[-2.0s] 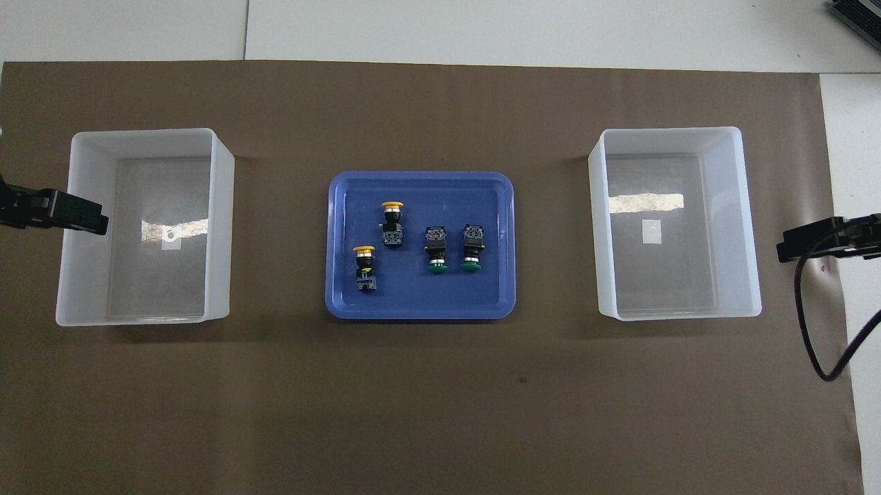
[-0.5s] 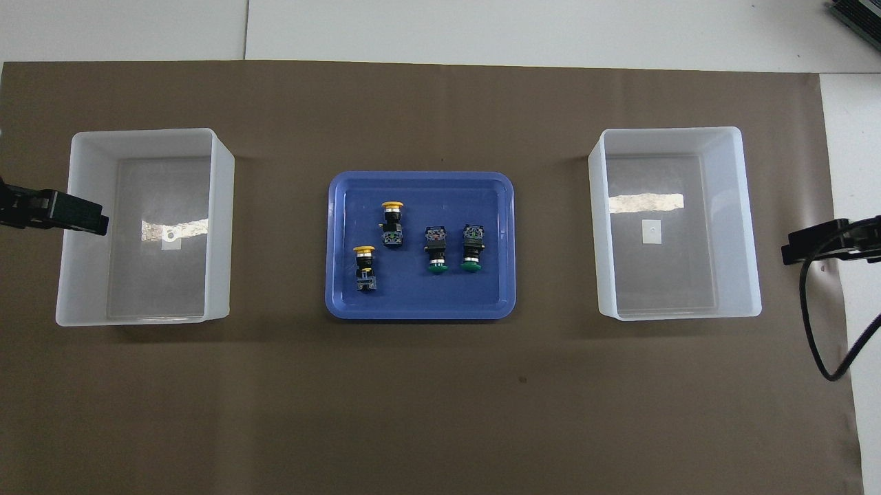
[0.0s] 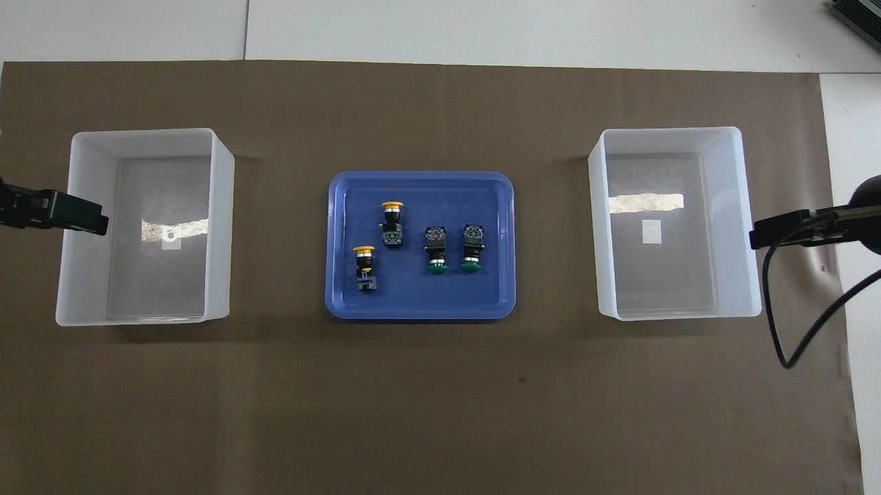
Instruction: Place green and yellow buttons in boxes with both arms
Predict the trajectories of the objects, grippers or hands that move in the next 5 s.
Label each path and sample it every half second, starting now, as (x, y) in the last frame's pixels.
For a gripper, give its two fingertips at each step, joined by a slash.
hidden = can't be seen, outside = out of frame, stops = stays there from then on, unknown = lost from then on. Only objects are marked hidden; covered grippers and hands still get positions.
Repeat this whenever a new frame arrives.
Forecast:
yellow push button: (365, 268) (365, 268) (365, 268) (365, 268) (365, 268) (365, 268) (365, 268) (365, 268) hidden hidden (259, 210)
green push button: (472, 249) (472, 249) (472, 249) (472, 249) (472, 249) (472, 249) (472, 249) (479, 241) (531, 212) (675, 192) (684, 193)
robot's left gripper: (97, 224)/(20, 219) (97, 224)/(20, 219) (99, 225)/(23, 219) (143, 220)/(70, 214) (245, 239)/(182, 229) (329, 258)/(274, 253) (351, 263)/(299, 259) (382, 270)/(333, 269) (382, 274)/(358, 275) (373, 265)/(355, 265) (291, 225)/(272, 228)
robot's right gripper: (836, 235)/(760, 240) (663, 217)/(600, 224) (535, 220)/(481, 219) (503, 237)/(455, 238) (496, 245)/(448, 247) (500, 242)/(452, 244) (496, 246)/(460, 248) (488, 248)/(468, 249) (542, 206)/(519, 204) (695, 190)/(672, 191) (699, 196)/(678, 197)

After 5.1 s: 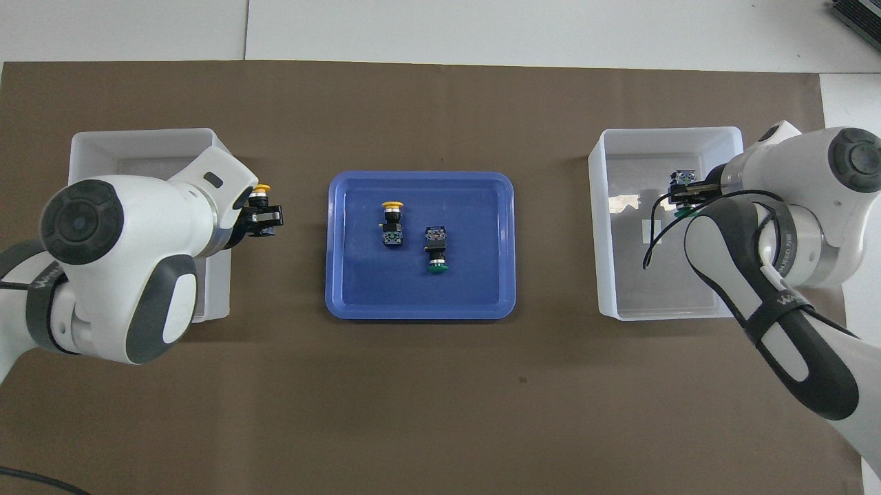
yellow push button: (259, 210) (153, 188) (146, 183) (151, 177) (167, 176) (175, 179) (175, 179) (175, 179) hidden (175, 179) (175, 179)
green push button: (436, 250) (436, 250) (436, 250) (436, 250) (436, 250) (436, 250) (437, 248) (447, 237) (545, 201) (667, 200) (674, 238)
robot's left gripper: (274, 218)/(256, 221) (161, 197)/(141, 197) (150, 191)/(131, 191) (160, 184)/(142, 184) (174, 183)/(156, 182) (181, 171)/(132, 169) (168, 175)/(111, 172) (228, 187)/(172, 178) (321, 202)/(267, 198) (398, 221)/(350, 225) (411, 222)/(369, 226)
robot's right gripper: (695, 195)/(674, 197) (685, 203)/(663, 204) (696, 192)/(647, 195) (615, 196)/(563, 205) (521, 222)/(471, 230) (470, 240)/(423, 249) (460, 243)/(427, 250) (452, 233)/(430, 235) (562, 196)/(537, 196) (683, 199)/(658, 202) (679, 237)/(656, 240)

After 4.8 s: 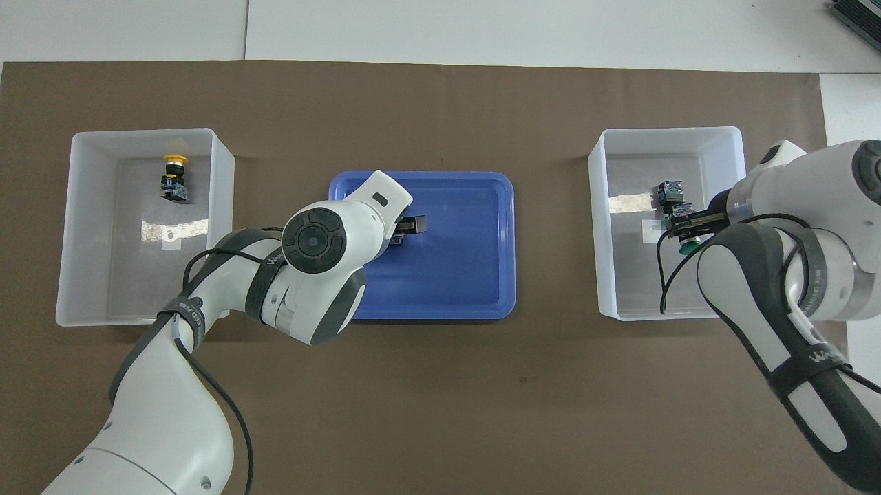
yellow push button: (392, 224) (392, 224) (355, 211) (268, 195) (169, 177) (127, 175) (140, 176) (147, 180) stops
green push button: (684, 230) (662, 248) (653, 255) stops
robot's left gripper: (411, 220)/(364, 225) (402, 224)/(380, 226) (379, 212)/(357, 215) (276, 198)/(251, 202) (162, 164)/(138, 170) (135, 176)/(111, 183) (152, 176)/(130, 181) (156, 174)/(128, 181) (159, 167)/(114, 175) (177, 181)/(121, 180) (177, 213)/(113, 207)
robot's right gripper: (694, 227)/(671, 230) (670, 245)/(648, 247) (674, 248)/(637, 252) (706, 213)/(655, 217) (766, 208)/(703, 208) (825, 221)/(752, 218) (872, 234)/(793, 229) (864, 234)/(784, 230) (863, 232)/(784, 228) (850, 231)/(771, 229) (862, 234)/(784, 231)

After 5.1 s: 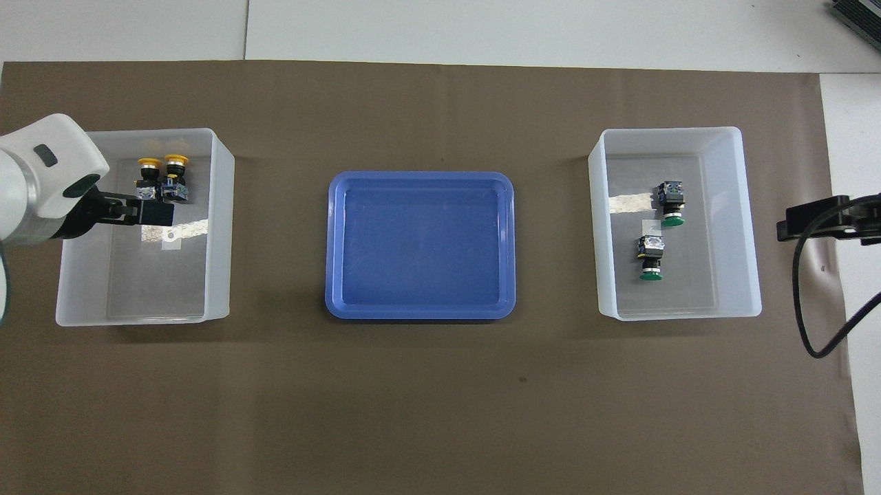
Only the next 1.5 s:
robot's left gripper: (168, 212)/(101, 205) (93, 194)/(14, 189) (94, 214)/(16, 209) (87, 219)/(10, 216)

